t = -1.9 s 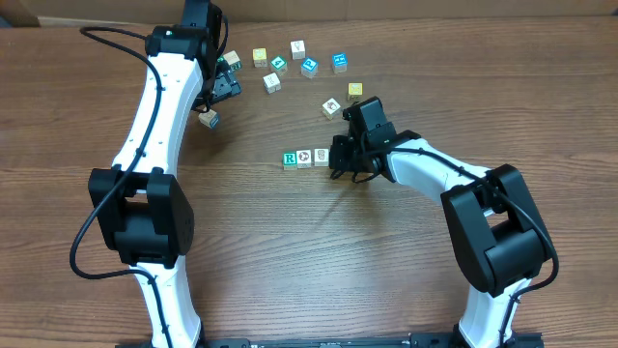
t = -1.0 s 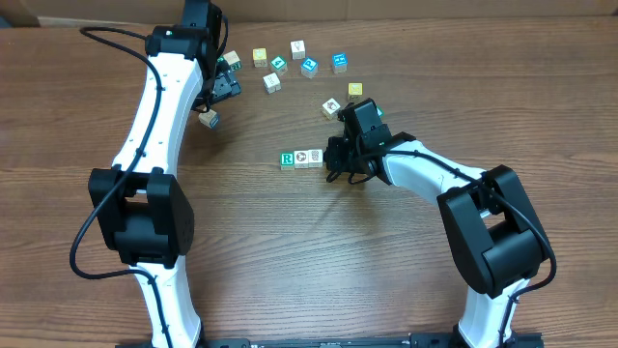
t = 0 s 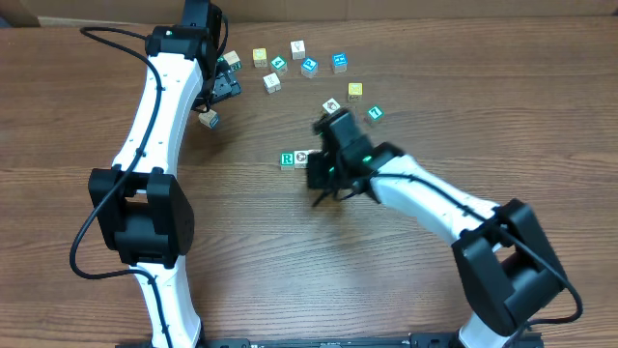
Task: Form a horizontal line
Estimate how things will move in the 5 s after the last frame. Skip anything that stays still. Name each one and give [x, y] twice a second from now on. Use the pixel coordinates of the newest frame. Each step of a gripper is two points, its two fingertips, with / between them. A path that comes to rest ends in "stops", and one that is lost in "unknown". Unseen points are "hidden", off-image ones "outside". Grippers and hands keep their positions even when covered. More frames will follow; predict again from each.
robot's right gripper: [310, 174]/[310, 174] [288, 185]/[288, 185] [291, 184]/[291, 184] [293, 178]/[293, 178] [291, 175]/[291, 175] [293, 171]/[293, 171] [295, 173]/[295, 173] [312, 108]/[328, 106] [345, 73]/[376, 72] [328, 110]/[353, 101] [328, 105]/[340, 100]

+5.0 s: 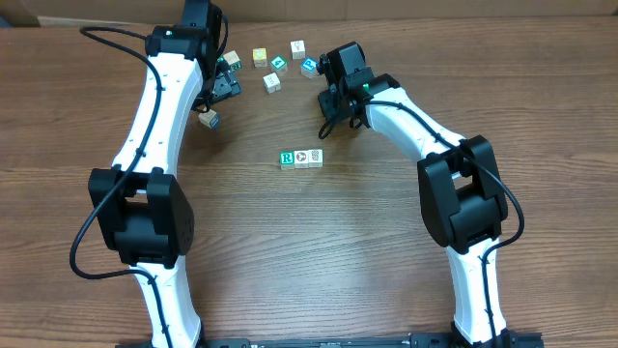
robot's right gripper: [328, 105]/[340, 100] [327, 107]/[340, 101] [330, 108]/[339, 104] [327, 109]/[342, 102] [329, 106]/[338, 102] [332, 106]/[340, 102] [347, 124]/[356, 123] [344, 145]/[353, 144] [339, 149]/[350, 148] [337, 145]/[353, 143] [363, 146]/[363, 146]

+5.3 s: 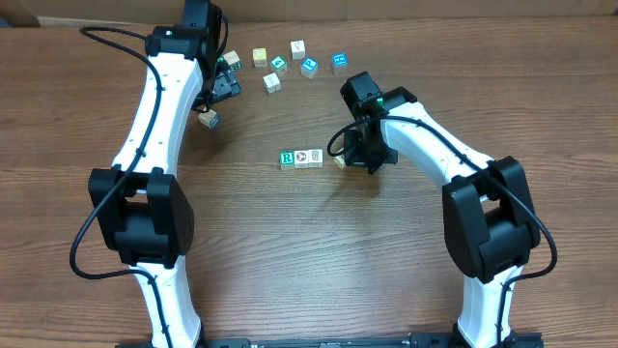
robot's right gripper: [362, 163]/[362, 163] [354, 170]/[354, 170] [347, 169]/[347, 169] [343, 166]/[343, 166] [351, 162]/[351, 162] [363, 146]/[363, 146] [363, 154]/[363, 154] [352, 151]/[352, 151] [351, 154]/[352, 154] stops

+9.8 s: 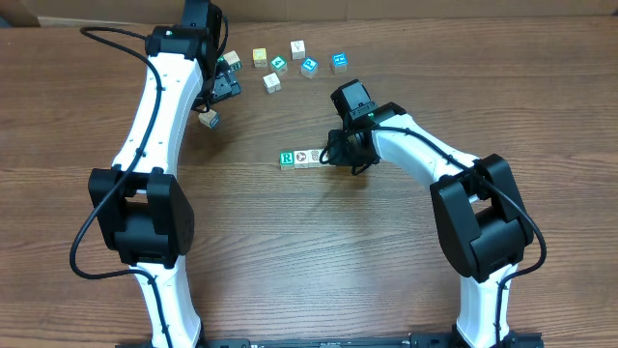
robot's right gripper: [341, 157]/[341, 157] [341, 157]/[341, 157] [363, 160]/[363, 160] [383, 155]/[387, 155] [387, 155]/[391, 156] [379, 154]/[404, 157] [382, 154]/[425, 157] stops

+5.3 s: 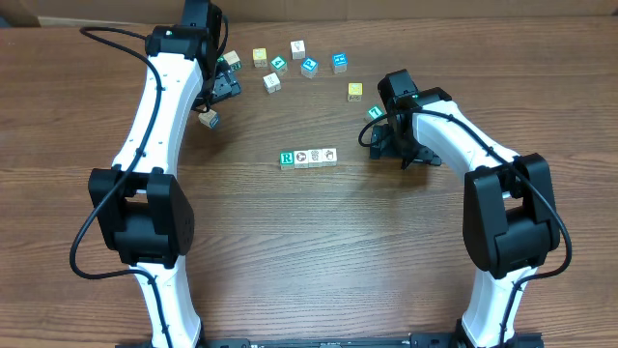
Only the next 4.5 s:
robot's left gripper: [181, 112]/[223, 93] [181, 112]/[223, 93] [174, 101]/[218, 80] [155, 101]/[203, 75] [178, 144]/[222, 122] [188, 151]/[230, 133] [189, 176]/[233, 167] [182, 209]/[226, 201] [177, 214]/[223, 209] [167, 204]/[219, 203]

